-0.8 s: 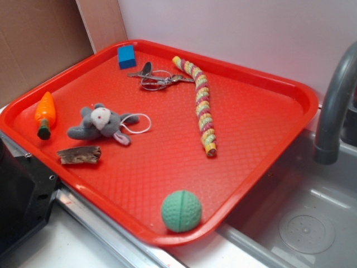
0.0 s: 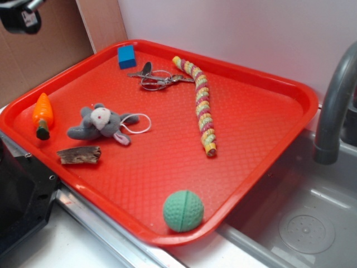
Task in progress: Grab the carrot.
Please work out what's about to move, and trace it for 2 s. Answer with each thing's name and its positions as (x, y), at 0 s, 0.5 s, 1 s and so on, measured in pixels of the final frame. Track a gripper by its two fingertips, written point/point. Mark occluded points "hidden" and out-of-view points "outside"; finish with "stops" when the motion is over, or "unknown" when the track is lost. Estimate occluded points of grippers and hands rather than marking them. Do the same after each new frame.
orange toy carrot: (43, 116) (43, 116) (43, 116) (41, 113) (31, 100)
robot's right gripper: outside/(26, 26) outside/(36, 57) (9, 105)/(50, 99) (26, 116)/(65, 113) (30, 115)/(57, 116)

